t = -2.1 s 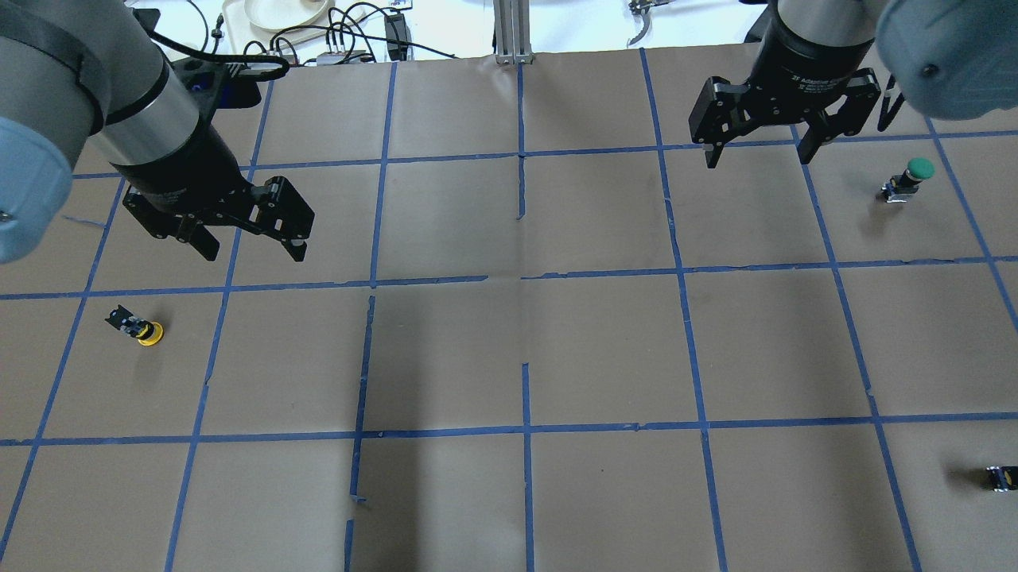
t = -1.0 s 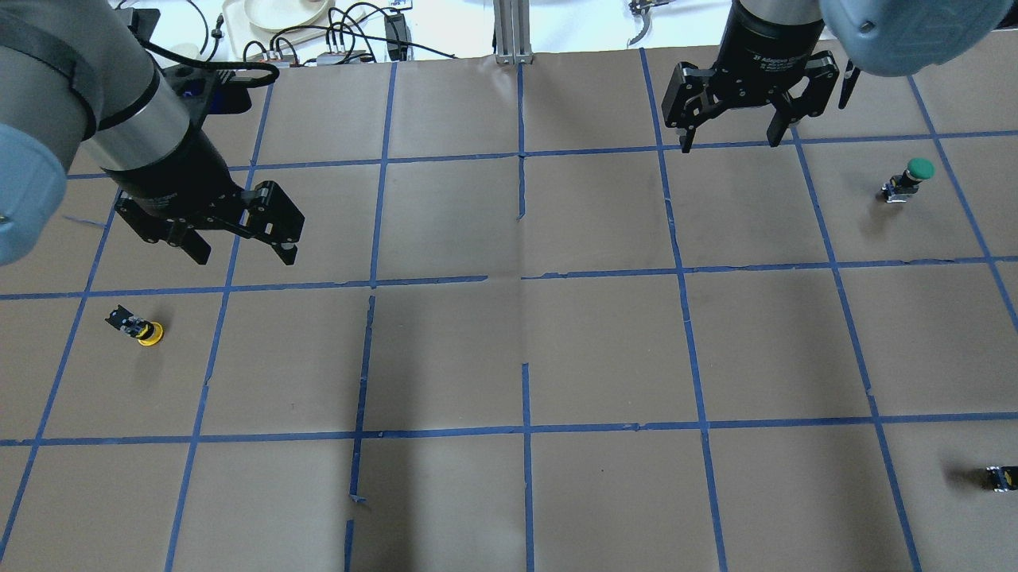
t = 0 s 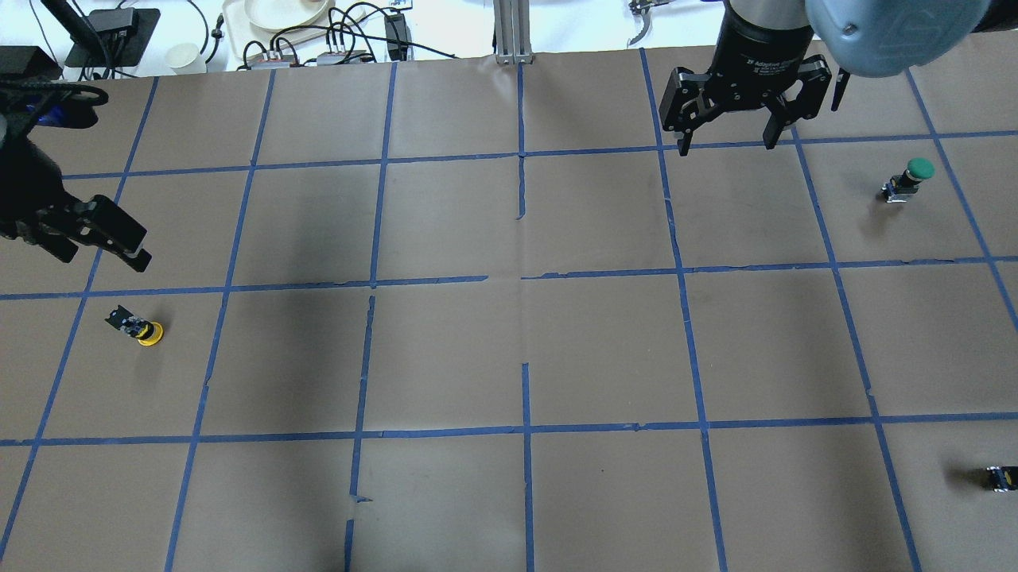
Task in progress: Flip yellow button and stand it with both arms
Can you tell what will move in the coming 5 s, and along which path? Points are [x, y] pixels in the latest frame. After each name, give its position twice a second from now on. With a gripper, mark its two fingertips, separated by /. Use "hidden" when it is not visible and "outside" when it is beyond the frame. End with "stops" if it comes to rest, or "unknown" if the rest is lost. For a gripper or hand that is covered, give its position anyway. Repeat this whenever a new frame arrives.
yellow push button: [137, 327] [137, 327] [137, 327] [137, 327] [137, 327] [137, 327] [137, 327] [137, 327] [143, 320] [177, 294] [289, 241]
robot's left gripper: [75, 256]/[144, 264] [54, 270]/[112, 285] [54, 268]/[105, 292] [63, 277]/[110, 302] [86, 288]/[129, 312] [96, 296]/[137, 319] [103, 301]/[140, 323] [113, 309]/[138, 324] [117, 310]/[134, 320] [141, 284]/[161, 287] [268, 239]/[288, 230]
robot's right gripper: [687, 149]/[766, 144] [681, 147]/[762, 141] [689, 131]/[780, 123] [690, 129]/[782, 121] [688, 132]/[782, 124] [688, 137]/[783, 130] [690, 144]/[785, 137] [692, 153]/[788, 146] [699, 165]/[795, 158] [707, 183]/[805, 178] [708, 181]/[806, 177]

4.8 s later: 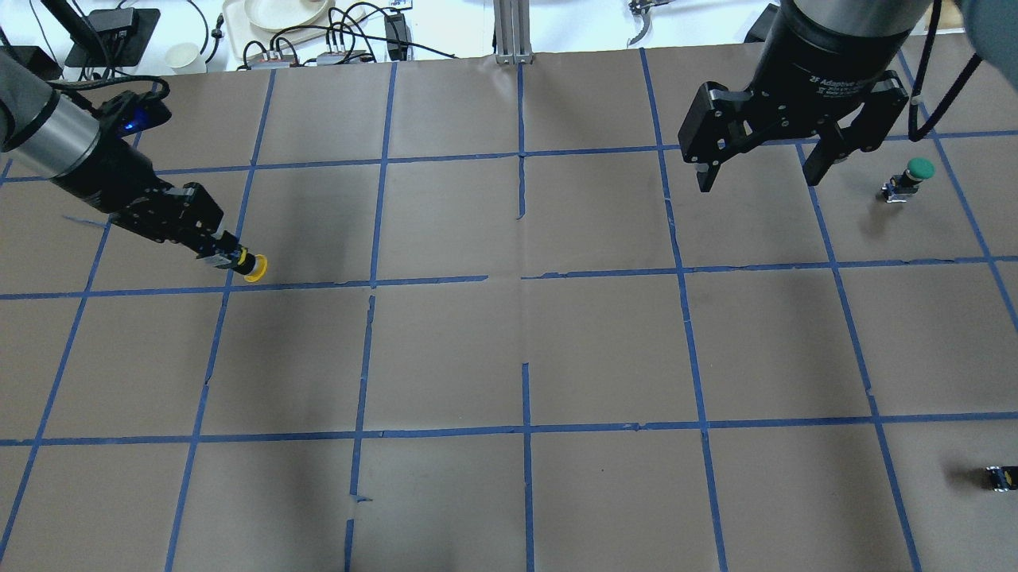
yellow push button: [240, 261] [374, 207] [452, 149] [511, 115] [549, 118] [571, 129] [579, 131] [578, 123] [579, 120] [597, 117] [670, 142]
robot's left gripper: [211, 252]/[232, 248] [353, 211]/[368, 192] [435, 146]/[439, 113] [503, 139]/[499, 102] [542, 139]/[534, 99] [562, 157]/[553, 118] [563, 158]/[554, 118] [561, 147]/[551, 107] [561, 144]/[551, 101] [551, 176]/[532, 80] [468, 202]/[482, 125]
robot's right gripper: [706, 183]/[805, 179] [718, 174]/[818, 170] [743, 153]/[834, 178] [724, 120]/[781, 198] [661, 58]/[686, 160] [611, 54]/[632, 149] [599, 66]/[619, 150] [594, 96]/[605, 137] [594, 94]/[605, 135] [604, 87]/[615, 128] [685, 115]/[700, 148]

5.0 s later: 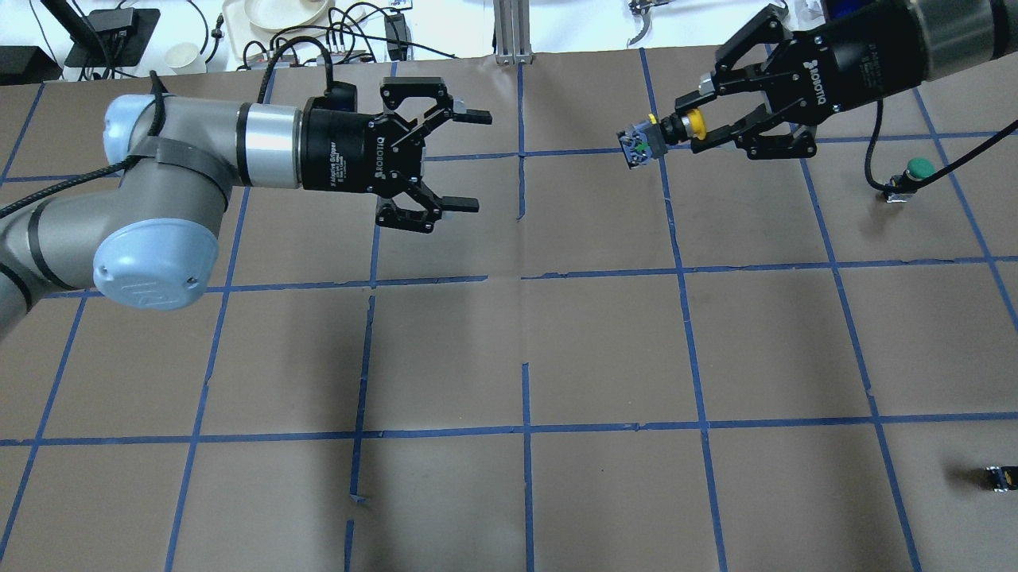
yellow push button: [660, 137] [777, 204] [902, 254] [952, 283] [962, 307] [964, 321] stops
robot's left gripper: [477, 202]/[489, 123] [372, 207]/[410, 151] [250, 249]/[319, 229] [210, 244]/[290, 237] [218, 244]/[299, 241] [215, 242]/[296, 239] [219, 246]/[300, 243] [223, 249]/[302, 246] stops
robot's right gripper: [677, 111]/[691, 145] [776, 184]/[801, 201] [910, 232]/[942, 239] [967, 267]/[998, 268] [965, 296]/[996, 294] [966, 309]/[998, 307] [945, 296]/[1011, 292] [971, 257]/outside [927, 234]/[1011, 221] [783, 217]/[880, 213] [732, 157]/[830, 150]

